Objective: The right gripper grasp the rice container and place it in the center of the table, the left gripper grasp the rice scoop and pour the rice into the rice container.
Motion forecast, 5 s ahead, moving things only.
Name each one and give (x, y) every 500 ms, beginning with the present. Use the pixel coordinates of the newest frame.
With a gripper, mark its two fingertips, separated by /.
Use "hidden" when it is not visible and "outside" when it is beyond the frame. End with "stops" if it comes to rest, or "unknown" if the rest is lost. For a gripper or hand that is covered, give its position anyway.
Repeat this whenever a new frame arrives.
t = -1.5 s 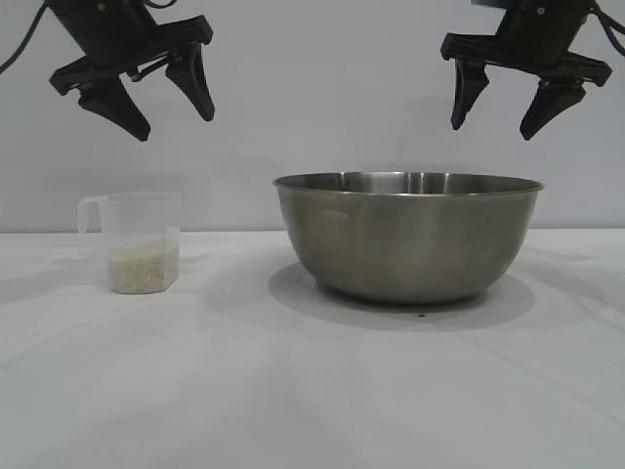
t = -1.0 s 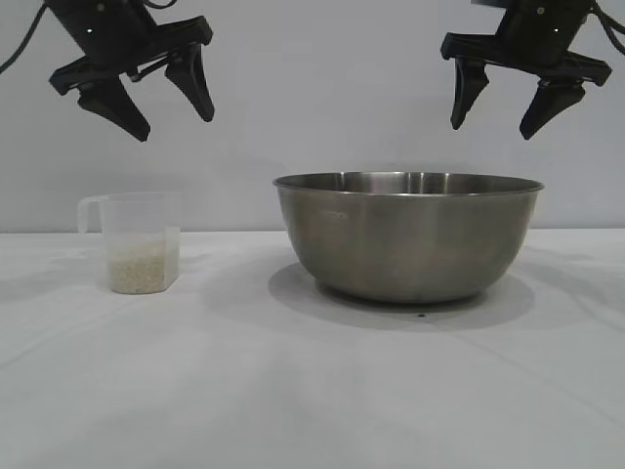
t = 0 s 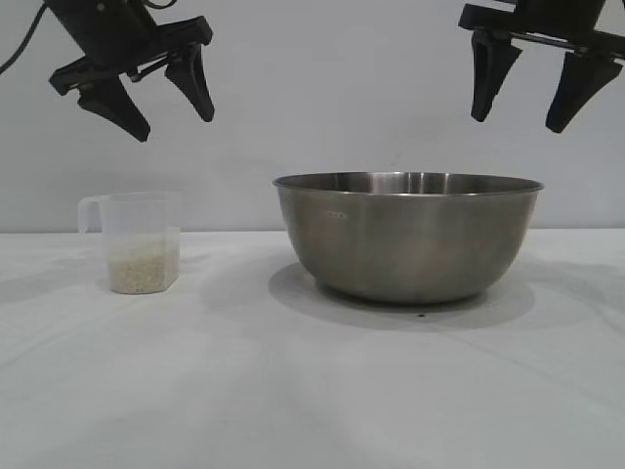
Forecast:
stainless steel bowl: (407, 235) (404, 238) (400, 240) (381, 245) (323, 257) (332, 256) (342, 255) stops
right gripper: (478, 119)/(554, 130) (488, 153)/(540, 160) (497, 186)/(527, 191) (490, 215)/(503, 217) (435, 224)/(454, 227) (427, 223)/(471, 226) (420, 221)/(487, 226) outside outside outside outside

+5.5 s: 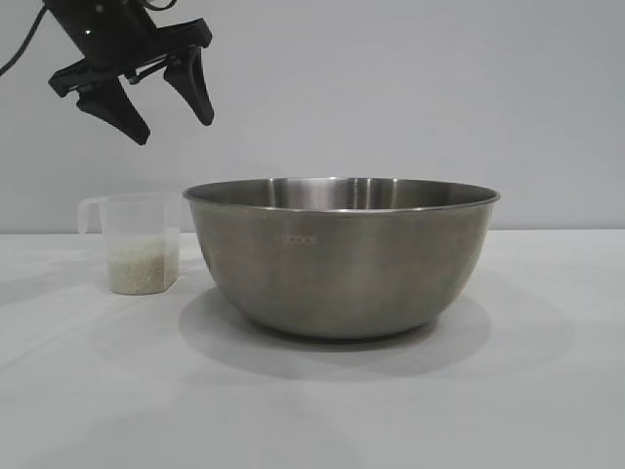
left gripper: (144, 143)/(208, 123) (141, 144)/(205, 126) (141, 144)/(205, 126) (141, 140)/(205, 123) (140, 145)/(205, 128) (87, 105)/(158, 92) (35, 66)/(110, 56) (3, 32)/(58, 24) (0, 15)/(22, 8) outside outside

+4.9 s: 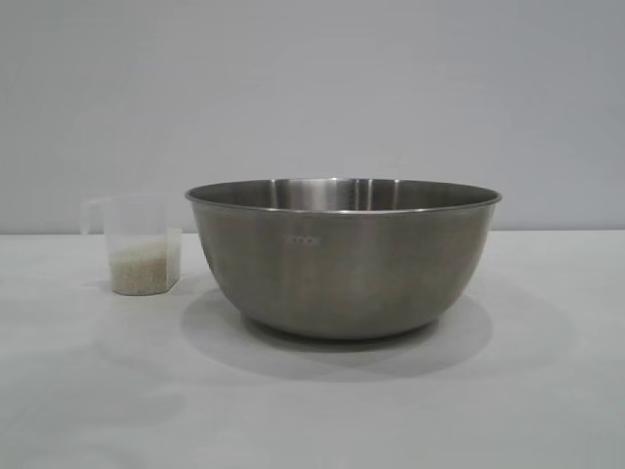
clear plastic measuring cup: (137, 242) (137, 242) (137, 242) (137, 242) (137, 242) (137, 242) (140, 242) (141, 243) (139, 243) (138, 243) (139, 215)
left gripper: outside outside (18, 161)/(0, 156) (16, 250)/(1, 243) (52, 231)/(34, 205) (81, 222)/(66, 192) (95, 230)/(86, 207) (105, 230)/(99, 214) (115, 225)/(108, 215) (125, 220)/(118, 216) (130, 188)/(123, 185)

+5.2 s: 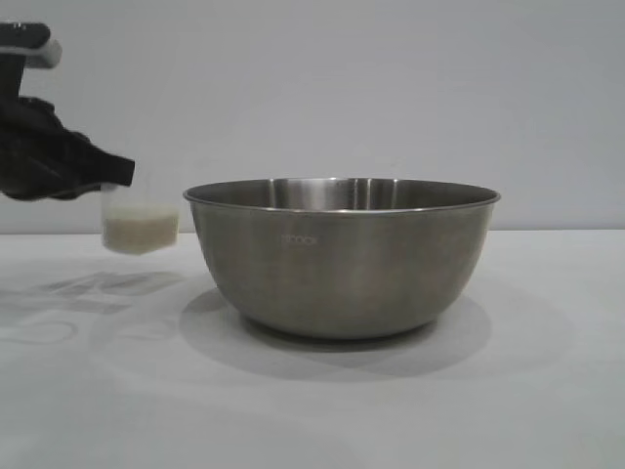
clear plastic measuring cup: (140, 201) (168, 122) (216, 81) (245, 73) (286, 70) (280, 68) (279, 68) (286, 64) (291, 62) (297, 61) (273, 49)
left gripper: (132, 173)/(125, 170) (152, 95)/(147, 88) (209, 40)/(205, 32) (253, 23)/(251, 14) (311, 12)/(308, 3) (312, 15)/(312, 1) (319, 18)/(323, 3) (328, 17)/(334, 2) (335, 15)/(341, 1) (342, 14)/(347, 0) (300, 11)/(303, 7)

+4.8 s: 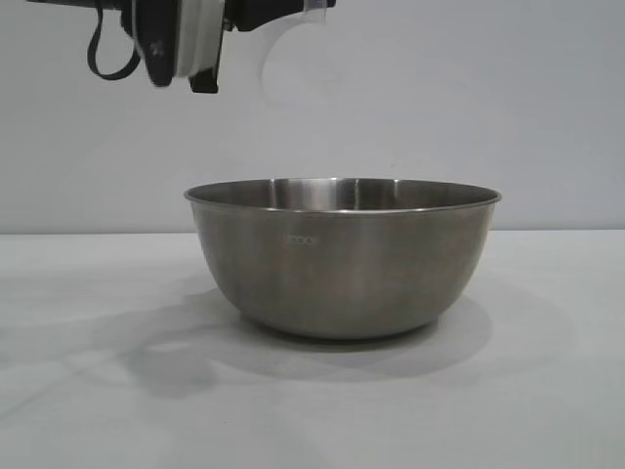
clear plastic measuring cup: (298, 54) (237, 42) (186, 41) (149, 83) (133, 157) (127, 215) (125, 250) stops
left gripper: (333, 3)/(335, 0) (251, 24)/(254, 18) (190, 35)/(191, 27) (159, 60)/(155, 54) (140, 129)/(136, 123) (131, 195)/(126, 190) (111, 231)/(103, 233) (78, 219)/(60, 242) (47, 144)/(27, 93) (40, 134)/(8, 55) outside

